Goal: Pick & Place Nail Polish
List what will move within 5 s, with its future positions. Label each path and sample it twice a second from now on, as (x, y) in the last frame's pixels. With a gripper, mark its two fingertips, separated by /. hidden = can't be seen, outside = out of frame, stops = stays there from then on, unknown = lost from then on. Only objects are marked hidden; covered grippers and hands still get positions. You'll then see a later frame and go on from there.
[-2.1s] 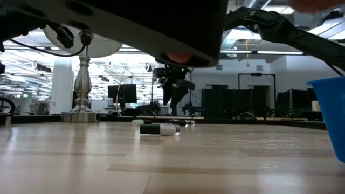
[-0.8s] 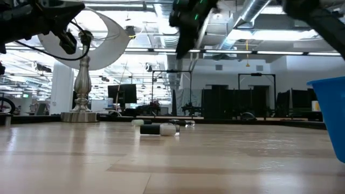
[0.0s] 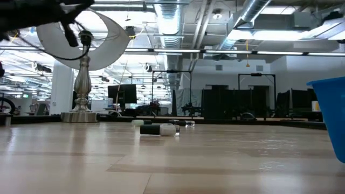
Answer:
pale pink nail polish bottle with black cap: (171, 122) (171, 122) (171, 122) (171, 122) (171, 122) (171, 122) (171, 122) (171, 122) (173, 117) (175, 113) (172, 77)
robot's left gripper: (96, 1)/(96, 1) (153, 27)/(154, 24) (156, 90)/(164, 87) (167, 99)/(176, 97) (166, 110)/(175, 110) (167, 120)/(176, 121) (166, 122)/(172, 122) (168, 122)/(170, 122) (170, 123)/(172, 123) (170, 116)/(172, 116) (167, 78)/(168, 77)
robot's right gripper: outside outside outside outside outside outside outside outside outside outside outside/(265, 17)

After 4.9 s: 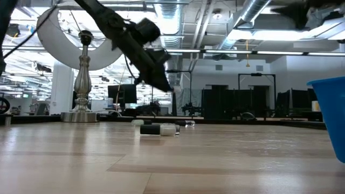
pale pink nail polish bottle with black cap: (174, 89) (165, 27) hidden hidden hidden hidden hidden hidden hidden hidden (160, 11)
robot's left gripper: (167, 89)/(169, 88) (161, 29)/(162, 26) outside outside outside outside outside outside outside outside (154, 6)/(156, 6)
robot's right gripper: outside/(271, 8) (261, 15)/(257, 33) (257, 31)/(254, 49) (257, 43)/(254, 60) (257, 59)/(256, 75) (257, 65)/(257, 79) (269, 25)/(266, 30) (264, 52)/(264, 53) (263, 58)/(262, 59) stops

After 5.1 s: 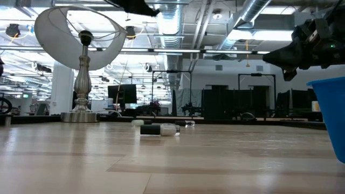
robot's left gripper: (154, 13)/(155, 13) (155, 10)/(157, 10) outside outside outside outside (338, 1)/outside outside outside outside outside

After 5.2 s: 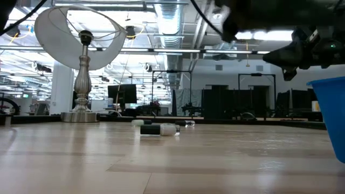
pale green nail polish bottle with black cap: (142, 123) (142, 123) (142, 123) (142, 123) (142, 123) (142, 123) (142, 123) (142, 123) (141, 123) (140, 123) (145, 104)
robot's left gripper: (326, 21)/outside outside (155, 61)/(161, 59) (141, 92)/(150, 90) (145, 113)/(155, 114) (139, 123)/(150, 124) (133, 124)/(143, 126) (135, 124)/(146, 125) (134, 131)/(143, 132) (135, 132)/(140, 132) (143, 119)/(147, 118)

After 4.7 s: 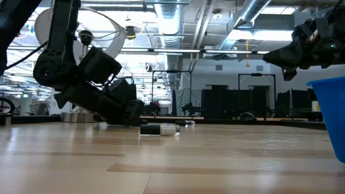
pale green nail polish bottle with black cap: (140, 123) (148, 92) hidden hidden hidden hidden hidden hidden hidden hidden hidden
robot's left gripper: (135, 131)/(140, 132) (156, 93)/(159, 89) outside outside outside outside outside outside outside outside outside

